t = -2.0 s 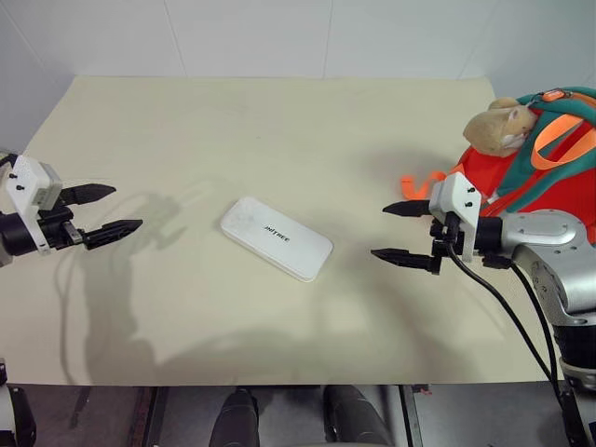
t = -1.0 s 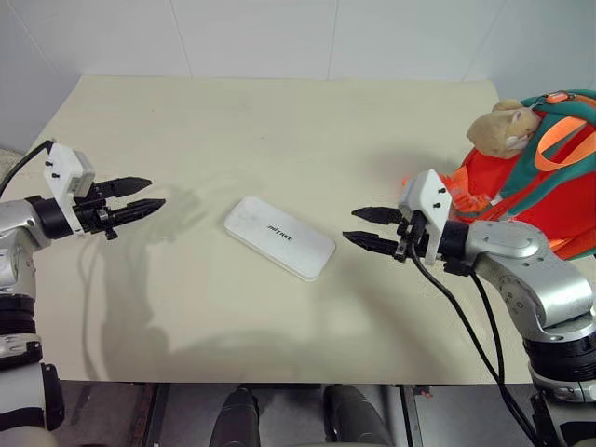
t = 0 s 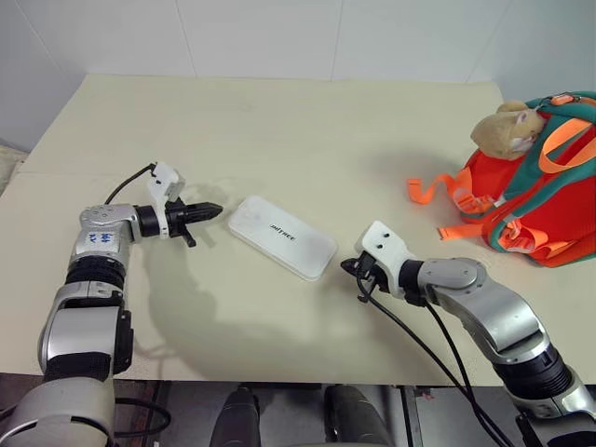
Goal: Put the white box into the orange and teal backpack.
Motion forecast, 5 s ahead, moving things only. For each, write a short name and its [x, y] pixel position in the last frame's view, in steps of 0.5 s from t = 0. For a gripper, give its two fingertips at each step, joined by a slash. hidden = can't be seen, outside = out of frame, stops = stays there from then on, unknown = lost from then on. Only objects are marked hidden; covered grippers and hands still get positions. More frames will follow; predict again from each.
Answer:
white box: [279, 238] [279, 238] [279, 241] [286, 254] [296, 271] [300, 276] stops
left gripper: [223, 210]/[222, 207] [230, 214]/[228, 211] [229, 223]/[227, 220] [230, 259]/[228, 256] [237, 280]/[235, 277] [238, 282]/[236, 279] [237, 276]/[233, 272] [232, 265]/[220, 253] [225, 261]/[212, 250] [233, 269]/[222, 265] [248, 267]/[237, 267]
right gripper: [340, 265]/[342, 263] [331, 266]/[332, 263] [328, 266]/[330, 264] [343, 266]/[345, 263] [355, 279]/[357, 277] [363, 285]/[365, 282] [373, 282]/[376, 276] [368, 282]/[378, 256] [363, 283]/[376, 246] [360, 282]/[373, 245] [358, 281]/[370, 243]

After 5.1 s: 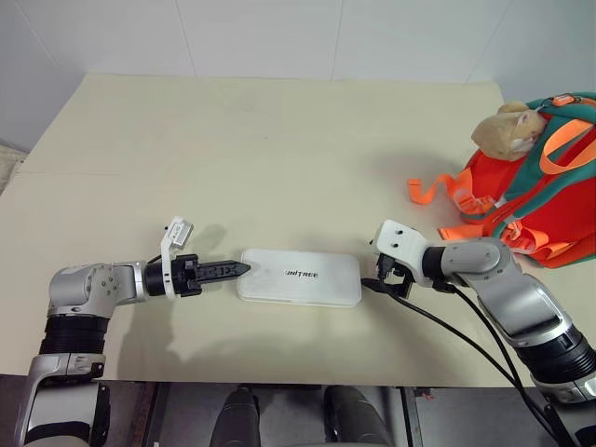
white box: [299, 277] [298, 276] [297, 273] [292, 256] [295, 233] [299, 223] [294, 222] [288, 223] [266, 215] [237, 193] [208, 170]
orange and teal backpack: [540, 181] [540, 181] [540, 181] [540, 181] [540, 181] [540, 181] [539, 176] [532, 174] [493, 172] [456, 197] [420, 221]
tan plush zipper charm: [507, 131] [507, 131] [507, 131] [507, 131] [507, 131] [507, 131] [504, 126] [486, 127] [409, 136] [378, 181] [347, 226]
left gripper: [251, 267]/[240, 267] [260, 269]/[249, 270] [261, 264]/[253, 266] [255, 250]/[249, 253] [258, 228]/[252, 233] [261, 220]/[254, 225] [255, 219]/[249, 225] [250, 220]/[243, 226] [232, 213]/[227, 220] [198, 195]/[191, 200] [164, 177]/[155, 181]
right gripper: [358, 280]/[370, 243] [357, 280]/[368, 243] [357, 279]/[367, 242] [357, 245]/[383, 213] [480, 215]/[530, 198] [495, 202]/[545, 196] [485, 177]/[511, 184] [473, 167]/[481, 171] [392, 165]/[399, 168] [383, 220]/[389, 220] [374, 275]/[379, 272]

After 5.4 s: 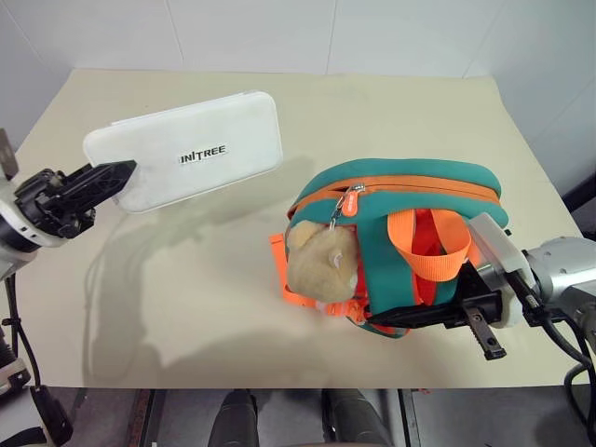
white box: [184, 152] [193, 161] [212, 177] [277, 199] [359, 200] hidden hidden hidden hidden hidden hidden
orange and teal backpack: [391, 240] [388, 226] [385, 216] [385, 212] [385, 212] [382, 213] [379, 213] [374, 209] [371, 208] [368, 210] [365, 209]
tan plush zipper charm: [322, 262] [332, 252] [337, 246] [333, 246] [322, 238] [318, 239] [312, 236] [311, 231] [300, 225] [266, 211] [259, 225]
left gripper: [137, 163]/[126, 165] [139, 172]/[122, 162] [154, 186]/[136, 167] [219, 204]/[213, 177] [301, 207]/[304, 180] [293, 210]/[292, 165] [280, 210]/[271, 155] [311, 242]/[299, 185] [316, 244]/[301, 194] [270, 212]/[261, 188] [264, 226]/[255, 203]
right gripper: [367, 319]/[371, 314] [370, 291]/[374, 287] [370, 272]/[374, 268] [364, 268]/[368, 264] [354, 266]/[358, 262] [352, 266]/[356, 262] [343, 264]/[347, 260] [342, 259]/[346, 255] [341, 257]/[344, 253] stops

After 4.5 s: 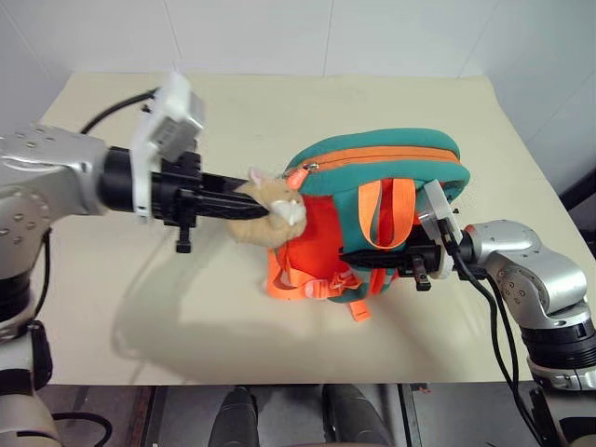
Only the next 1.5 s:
tan plush zipper charm: [266, 211] [259, 225] [251, 238] [243, 243]
left gripper: [270, 212]/[261, 188] [264, 226]/[255, 203] [257, 239]/[250, 219] [248, 246]/[237, 222]

